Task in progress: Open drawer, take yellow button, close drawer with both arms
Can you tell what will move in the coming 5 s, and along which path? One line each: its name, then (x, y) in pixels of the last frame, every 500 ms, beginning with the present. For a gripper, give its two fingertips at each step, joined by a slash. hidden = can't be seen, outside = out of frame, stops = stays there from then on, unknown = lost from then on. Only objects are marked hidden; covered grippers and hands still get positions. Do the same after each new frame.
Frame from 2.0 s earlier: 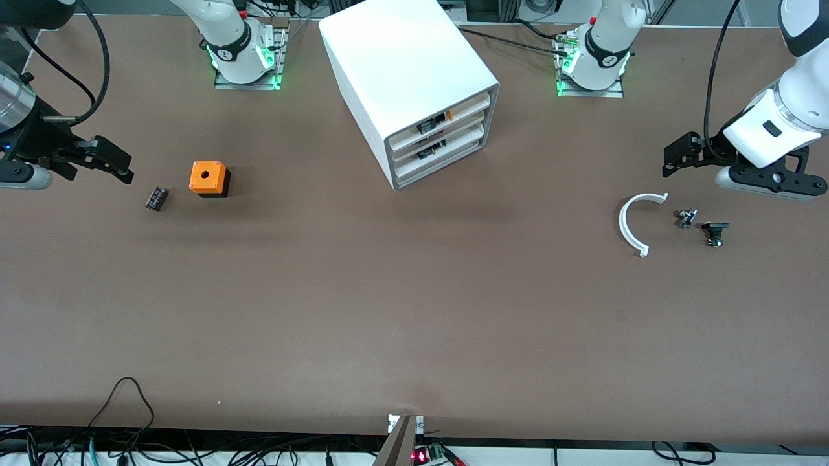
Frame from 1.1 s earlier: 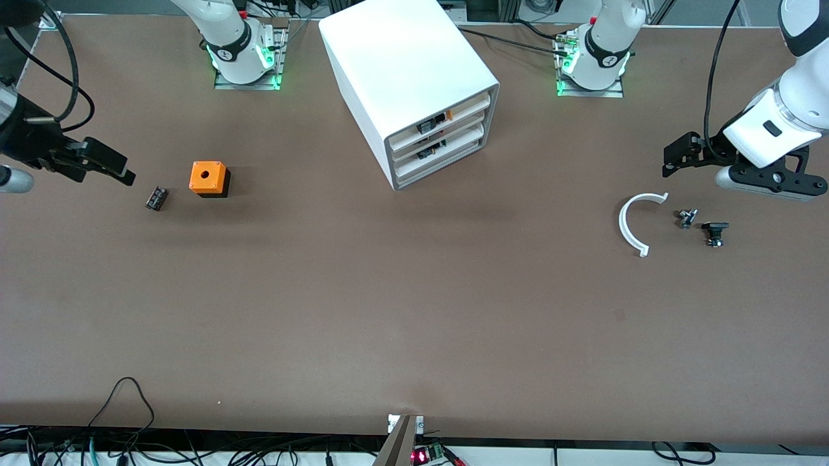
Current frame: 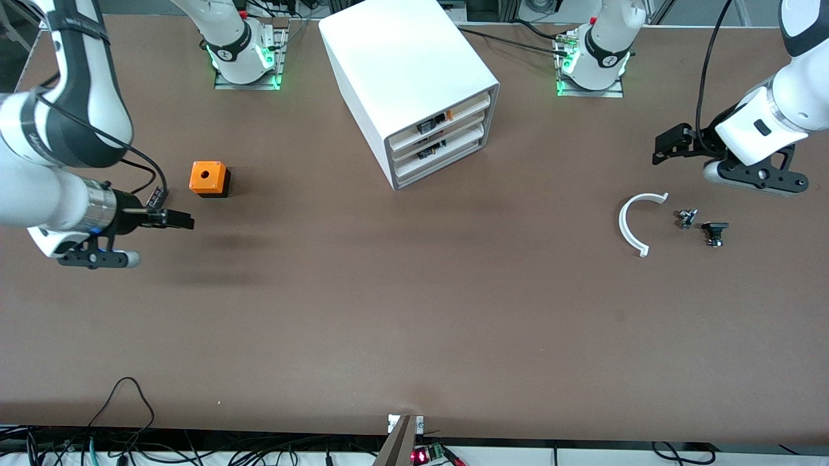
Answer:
white top drawer: (420, 89) (420, 89) (420, 89) (420, 89) (420, 89) (420, 89) (422, 92) (436, 114) (459, 153) stops
yellow-capped push button: (434, 123) (434, 123) (434, 123) (434, 123) (434, 123) (434, 123) (437, 125) (451, 147) (475, 189) stops
robot's left gripper: (654, 159)/(700, 169) (620, 135)/(659, 149) (571, 131)/(592, 157) (515, 136)/(519, 161) (480, 117)/(479, 136) (460, 109)/(460, 124) (457, 113)/(457, 117) (479, 147)/(479, 151) (499, 184)/(499, 190) (519, 180)/(523, 200) (577, 186)/(601, 209)
robot's right gripper: (152, 223)/(191, 224) (190, 221)/(228, 228) (220, 214)/(258, 227) (230, 214)/(266, 232) (243, 215)/(278, 235) (244, 214)/(278, 235) (243, 213)/(277, 235) (258, 201)/(292, 228) (327, 183)/(355, 214) (392, 172)/(413, 206) (443, 170)/(459, 204)

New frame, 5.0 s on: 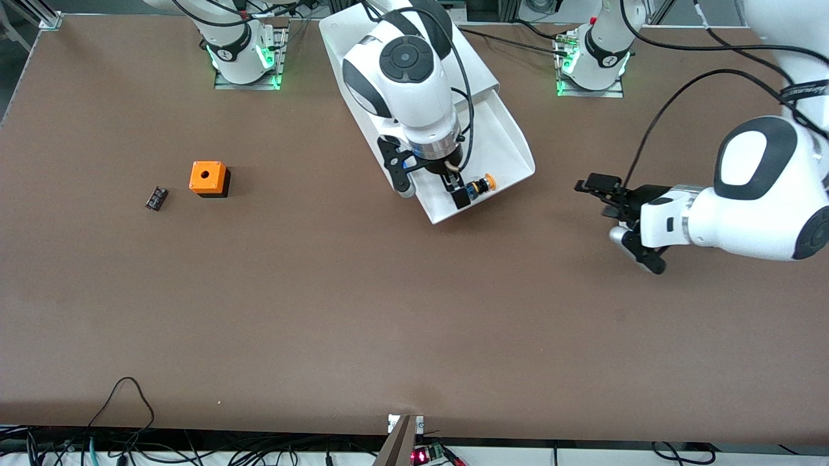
white top drawer: (459, 153) (459, 153) (459, 153) (459, 153) (459, 153) (459, 153) (459, 153) (459, 153) (442, 124) (429, 104) (420, 89)
yellow-capped push button: (475, 189) (475, 189) (475, 189) (478, 185) (431, 197) (349, 216) (261, 236) (213, 253) (204, 259) stops
robot's left gripper: (577, 186)/(601, 209) (641, 209)/(685, 234) (646, 217)/(695, 236) (640, 218)/(690, 233) (631, 218)/(681, 227) (554, 245)/(598, 241) (490, 242)/(528, 232) (466, 222)/(502, 210) (445, 188)/(481, 179) (424, 158)/(459, 150) (421, 152)/(457, 143)
robot's right gripper: (443, 170)/(459, 204) (458, 174)/(471, 208) (463, 186)/(471, 206) (466, 186)/(471, 198) (425, 198)/(434, 209) (329, 224)/(341, 233) (246, 245)/(260, 249) (203, 262)/(217, 263) (195, 269)/(208, 269) stops

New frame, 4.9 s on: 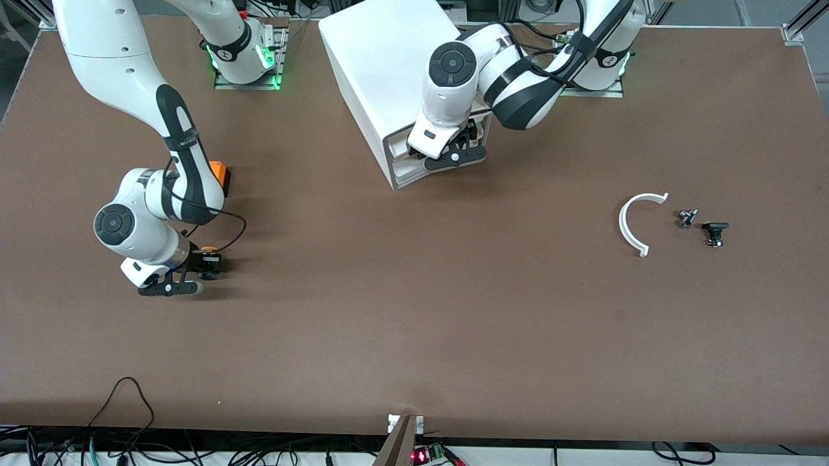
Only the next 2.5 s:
robot's left gripper: (422, 154)/(458, 145) (421, 150)/(457, 142) (443, 163)/(482, 156) (511, 193)/(556, 195) (601, 205)/(650, 218) (649, 186)/(698, 201)
robot's right gripper: (200, 269)/(213, 269) (181, 273)/(216, 271) (155, 250)/(195, 246) (126, 209)/(169, 204) (99, 165)/(147, 162) (86, 153)/(137, 151)

